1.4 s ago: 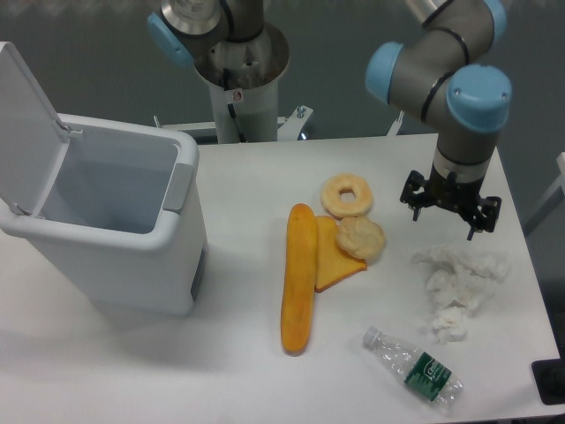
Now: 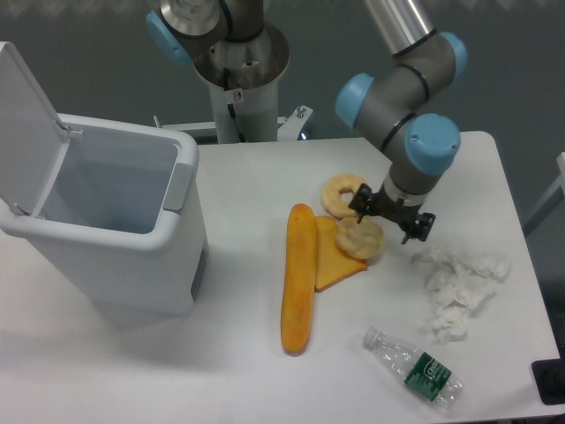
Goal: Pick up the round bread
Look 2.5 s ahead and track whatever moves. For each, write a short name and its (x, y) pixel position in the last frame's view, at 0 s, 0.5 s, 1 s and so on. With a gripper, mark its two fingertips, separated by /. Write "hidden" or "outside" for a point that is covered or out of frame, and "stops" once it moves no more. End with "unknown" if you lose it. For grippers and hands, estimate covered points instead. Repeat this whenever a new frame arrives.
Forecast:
round bread bun: (361, 238) (361, 238) (361, 238) (381, 243) (422, 246) (453, 235)
gripper: (402, 237)/(361, 219) (373, 248)/(331, 232) (365, 245)/(339, 237) (360, 242)/(359, 242) (419, 253)/(419, 253) (450, 232)/(450, 232)

